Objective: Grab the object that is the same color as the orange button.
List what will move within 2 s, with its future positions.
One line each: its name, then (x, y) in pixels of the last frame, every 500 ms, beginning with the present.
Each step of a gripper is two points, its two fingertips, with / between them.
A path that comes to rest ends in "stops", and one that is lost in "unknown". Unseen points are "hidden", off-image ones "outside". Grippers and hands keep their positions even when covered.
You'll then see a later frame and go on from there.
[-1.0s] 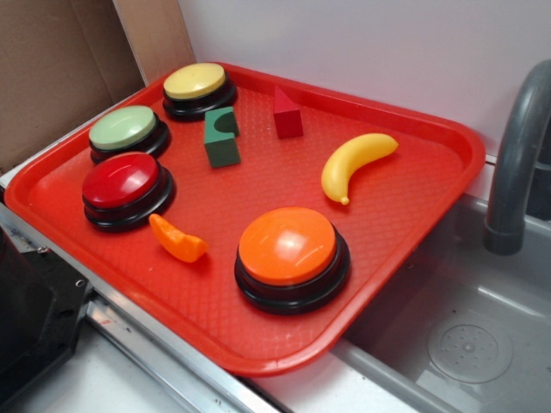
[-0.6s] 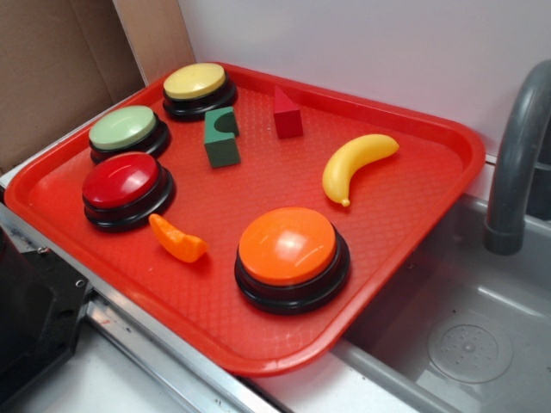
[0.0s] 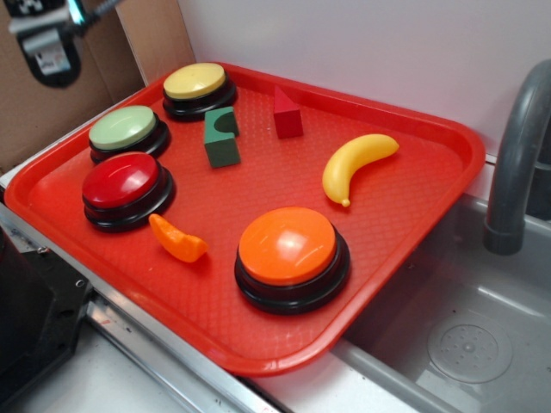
robot's right gripper: (94, 51)/(86, 87) (176, 138)/(128, 193) (217, 190)/(173, 240) (226, 233)/(179, 280) (241, 247)/(203, 295)

